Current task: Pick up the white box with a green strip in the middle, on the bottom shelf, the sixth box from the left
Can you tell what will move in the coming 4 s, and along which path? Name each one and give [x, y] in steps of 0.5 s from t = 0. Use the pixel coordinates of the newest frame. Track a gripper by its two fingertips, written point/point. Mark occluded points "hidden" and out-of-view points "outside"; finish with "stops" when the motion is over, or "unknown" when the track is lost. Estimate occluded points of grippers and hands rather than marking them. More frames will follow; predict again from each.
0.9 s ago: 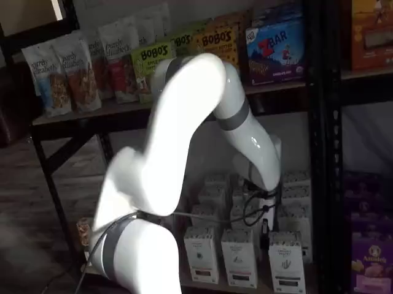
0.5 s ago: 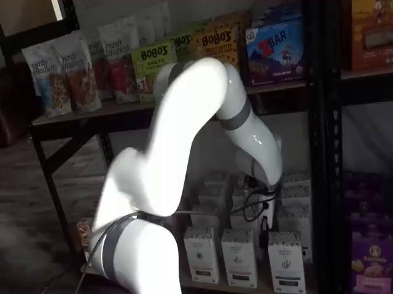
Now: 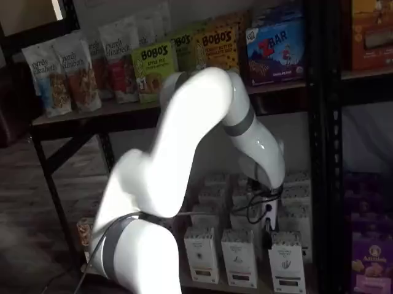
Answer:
white box with green strip: [287, 263] [287, 263] [287, 263] [287, 263] [287, 263] [287, 263] [283, 265] [275, 269] [263, 272]
gripper: [267, 246]/[268, 227] [271, 247]/[272, 229] [276, 254]/[276, 236] [276, 257]/[277, 239] [276, 255]/[277, 240] [275, 253]/[276, 241] [272, 254]/[273, 242] [262, 259]/[264, 246] [250, 263]/[252, 249]

